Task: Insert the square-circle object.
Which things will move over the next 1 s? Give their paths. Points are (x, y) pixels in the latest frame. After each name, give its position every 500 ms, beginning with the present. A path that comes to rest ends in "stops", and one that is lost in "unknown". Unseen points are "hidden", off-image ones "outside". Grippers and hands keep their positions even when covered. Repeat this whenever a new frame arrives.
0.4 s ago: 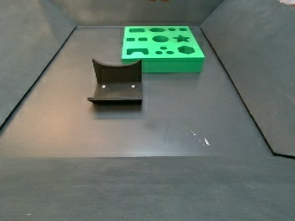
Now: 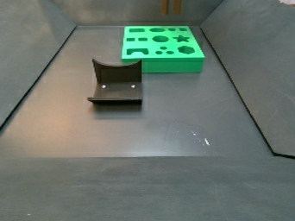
brown square-circle object: (171, 6) (180, 13) (177, 14)

